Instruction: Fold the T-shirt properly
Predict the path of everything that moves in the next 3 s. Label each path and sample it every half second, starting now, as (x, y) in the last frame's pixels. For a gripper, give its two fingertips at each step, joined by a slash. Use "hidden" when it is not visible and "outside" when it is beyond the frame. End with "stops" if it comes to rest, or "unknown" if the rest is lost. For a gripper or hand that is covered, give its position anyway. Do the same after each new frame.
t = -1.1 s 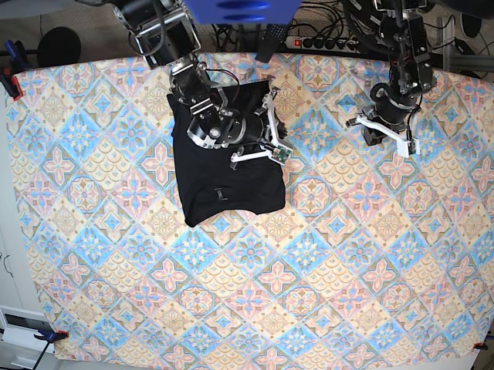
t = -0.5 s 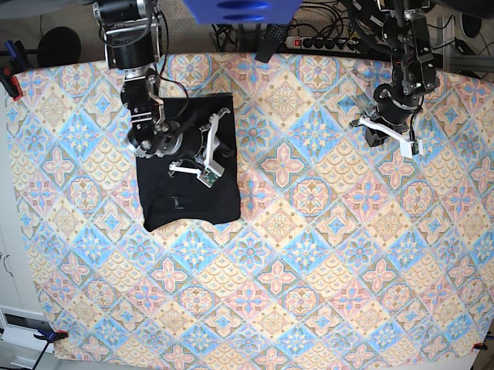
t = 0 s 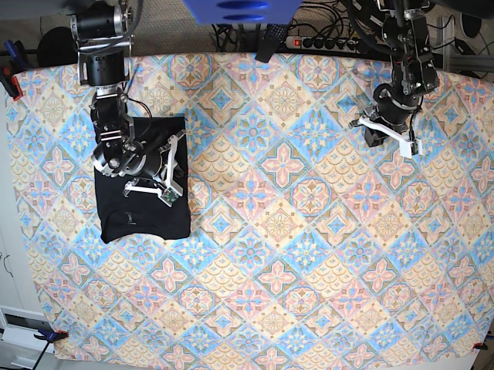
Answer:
black folded T-shirt: (142, 178) (132, 179) (133, 178) stops
robot's left gripper: (368, 140)/(367, 141) (368, 141)/(367, 141) (370, 151)/(370, 151) (378, 109)/(377, 109) (386, 28)/(385, 28) outside outside
robot's right gripper: (170, 164)/(169, 164) (169, 156)/(169, 156) (180, 148)/(180, 149) (103, 121)/(102, 121) (73, 6)/(72, 6) outside outside

